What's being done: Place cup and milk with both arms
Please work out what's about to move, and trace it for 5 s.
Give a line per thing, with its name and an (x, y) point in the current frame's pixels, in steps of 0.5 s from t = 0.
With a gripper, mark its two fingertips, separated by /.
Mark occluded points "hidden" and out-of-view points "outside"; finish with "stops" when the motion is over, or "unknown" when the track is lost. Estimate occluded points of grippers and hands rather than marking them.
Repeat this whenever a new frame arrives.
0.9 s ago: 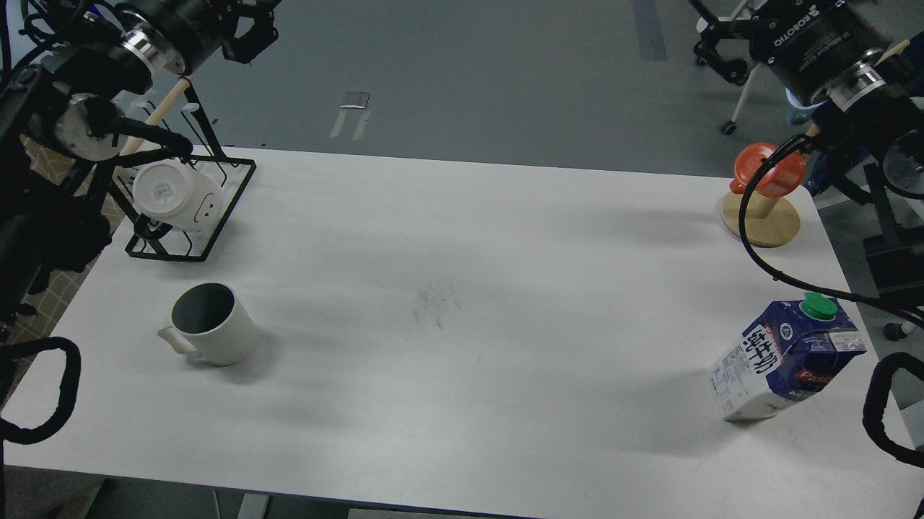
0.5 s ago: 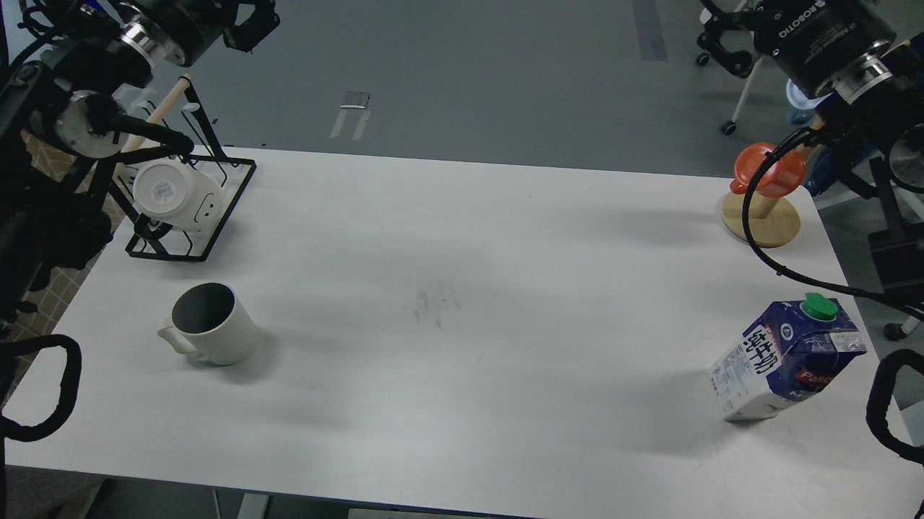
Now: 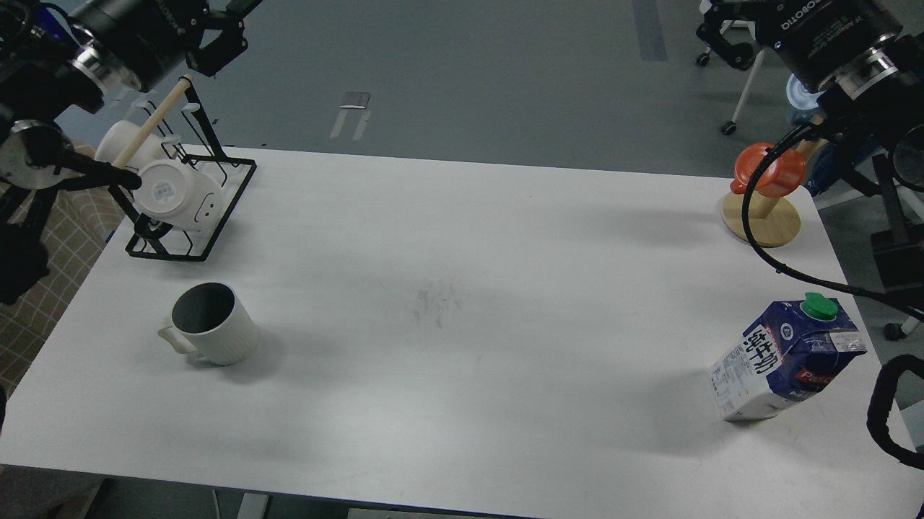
white mug with dark interior: (212, 324) (212, 324) (212, 324) (212, 324) (217, 324) (288, 232) (449, 260) (470, 280) (481, 291) stops
robot's left gripper: outside (201, 100)/(190, 147) (241, 268)/(189, 251) (251, 332)/(217, 313) (245, 321)/(245, 321) (303, 233)/(303, 233) (471, 267)/(471, 267) (505, 315)/(486, 291) (525, 258)/(478, 228) outside/(375, 27) outside
robot's right gripper: outside outside outside outside outside outside outside/(892, 40) outside/(894, 58) outside/(903, 69) outside outside

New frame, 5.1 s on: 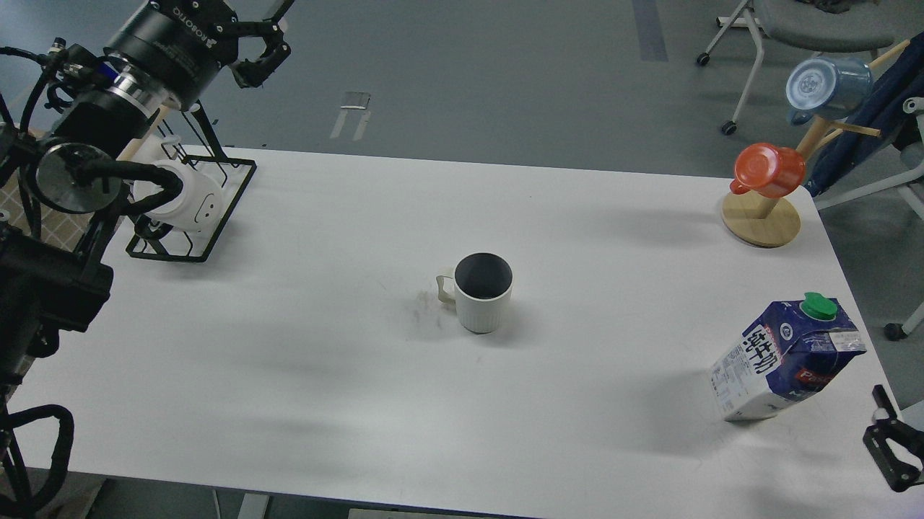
blue and white milk carton: (784, 358) (784, 358) (784, 358) (775, 345) (759, 323) (738, 300) (633, 260) (578, 280) (558, 285) (565, 283) (566, 283)
robot's left gripper: outside outside/(294, 2) outside outside/(308, 15) outside/(304, 25) outside/(286, 49) outside/(286, 60) (241, 6)/(294, 74) (246, 18)/(297, 85) (255, 26)/(306, 91) (261, 21)/(313, 87)
robot's right gripper: outside/(897, 386) (814, 430)/(742, 442) (851, 411)/(778, 418) (825, 362)/(768, 368) (805, 341)/(799, 342) (763, 301)/(757, 302) (650, 250)/(644, 252) (596, 273)/(589, 277) (587, 275)/(552, 299) (627, 259)/(569, 291) (684, 302)/(622, 325)

